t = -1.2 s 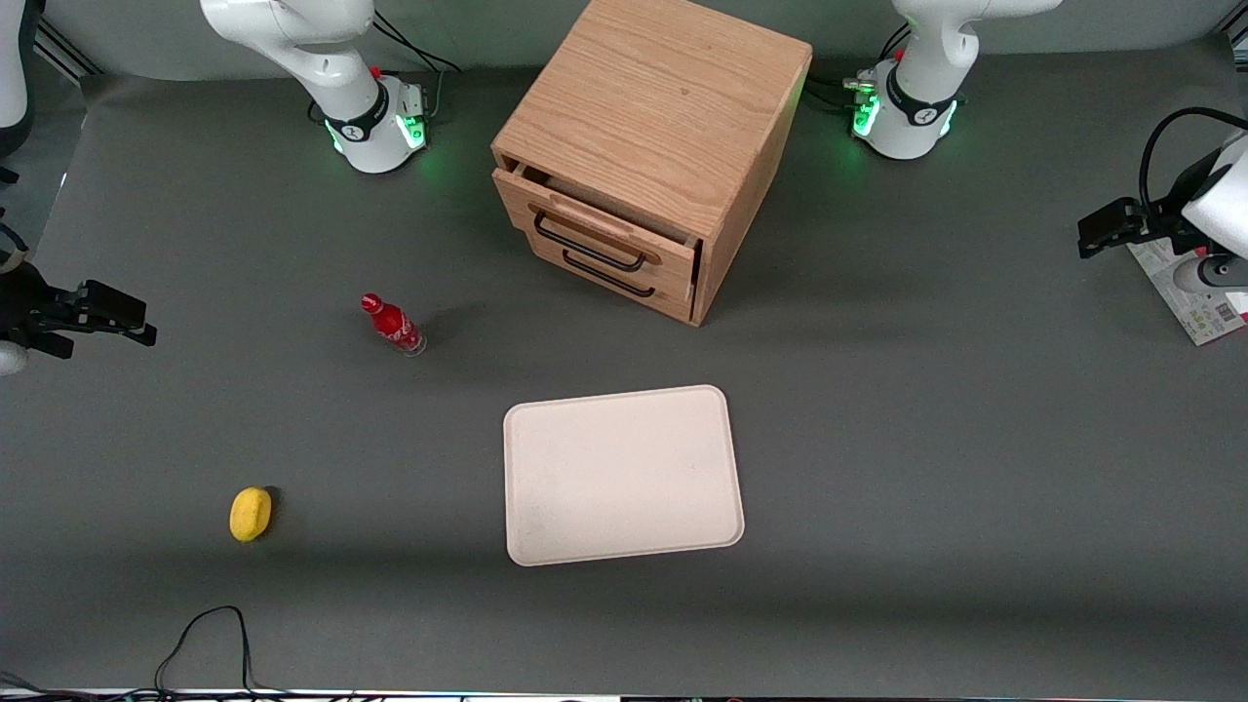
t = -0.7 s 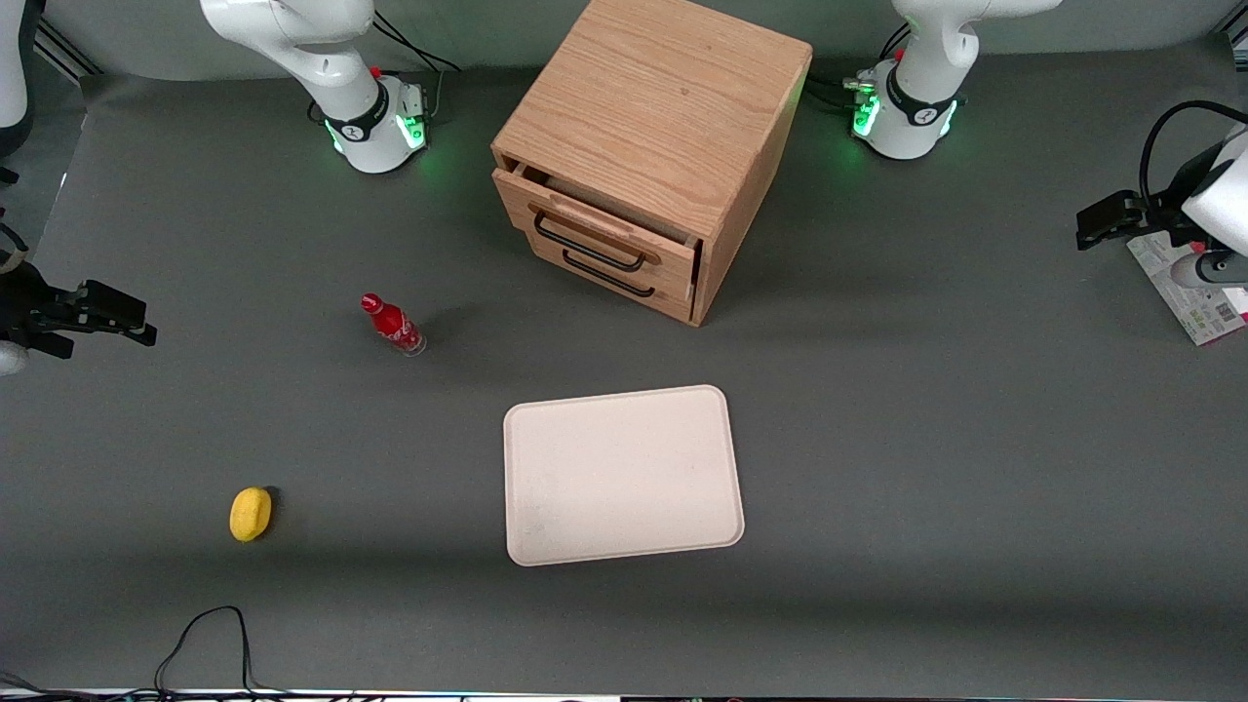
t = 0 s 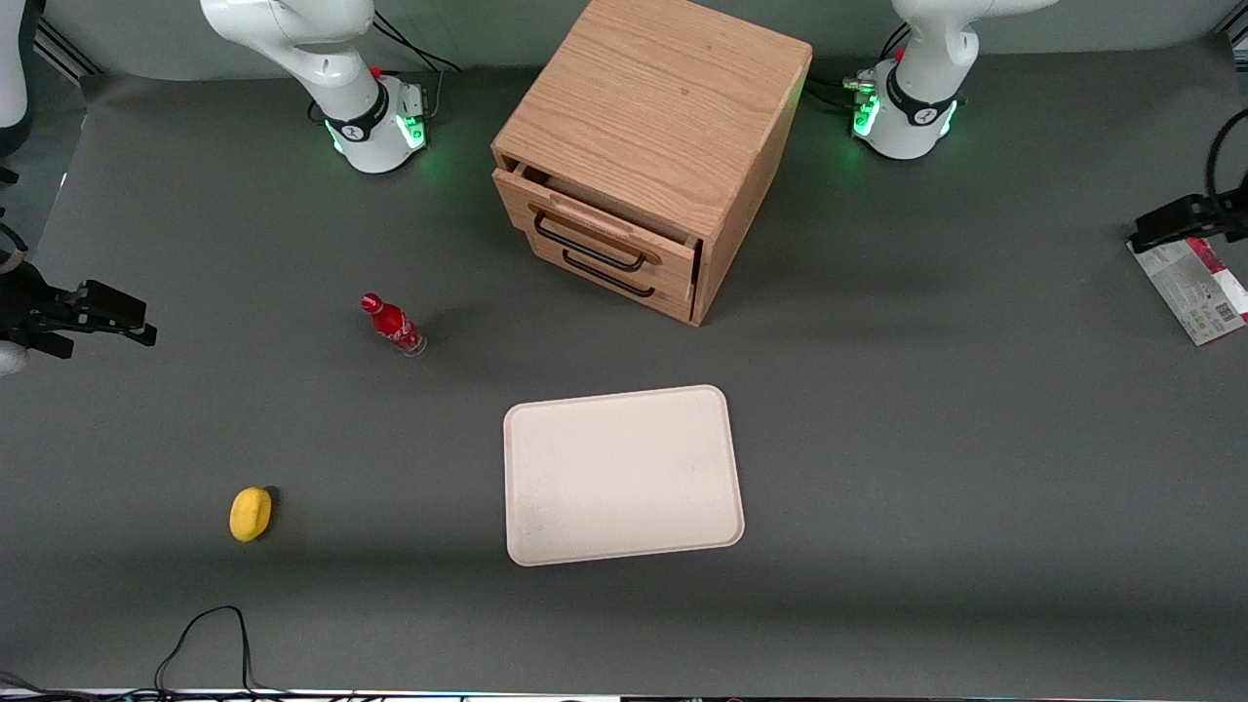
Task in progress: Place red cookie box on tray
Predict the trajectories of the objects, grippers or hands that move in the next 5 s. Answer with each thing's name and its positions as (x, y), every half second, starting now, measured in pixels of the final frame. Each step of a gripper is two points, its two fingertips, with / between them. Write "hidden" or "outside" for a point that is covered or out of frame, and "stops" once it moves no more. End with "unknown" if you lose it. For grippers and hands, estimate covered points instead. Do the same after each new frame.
red cookie box: (1191, 279) (1191, 279) (1191, 279) (1191, 279) (1191, 279) (1191, 279) (1191, 279) (1192, 278) (1212, 259) (1231, 239) (1219, 248)
gripper: (1133, 245)/(1219, 235) outside outside outside outside (1210, 280)/outside (1185, 281)/(1230, 256) (1189, 280)/(1214, 266) (1204, 275)/(1206, 275) outside outside

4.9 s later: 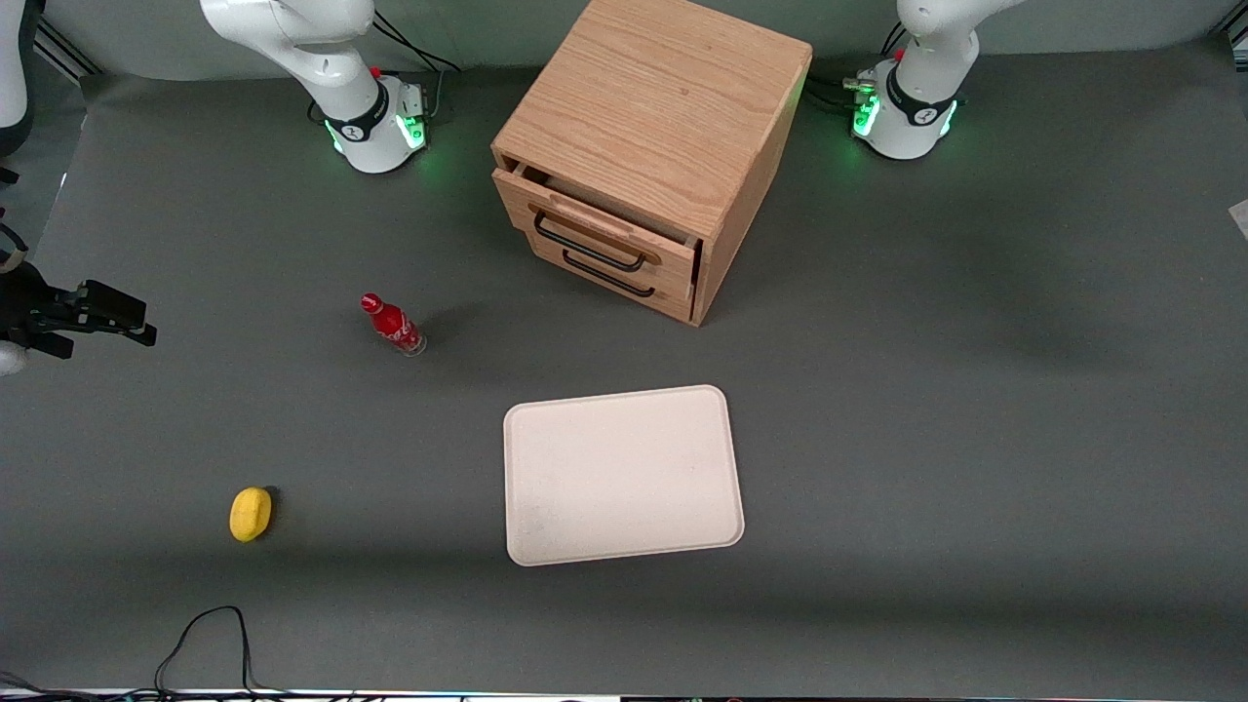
red cookie box: (1246, 224) (1124, 321) (862, 362) (762, 418) (725, 439) (710, 447) stops
gripper: outside (1122, 316)/(1124, 315) (863, 357)/(865, 357) (756, 411)/(761, 410) (720, 434)/(722, 434) (708, 440)/(710, 439) (705, 444)/(707, 444) (692, 448)/(719, 442) (687, 448)/(743, 436) (788, 431)/(855, 425) (944, 371)/(1018, 364)

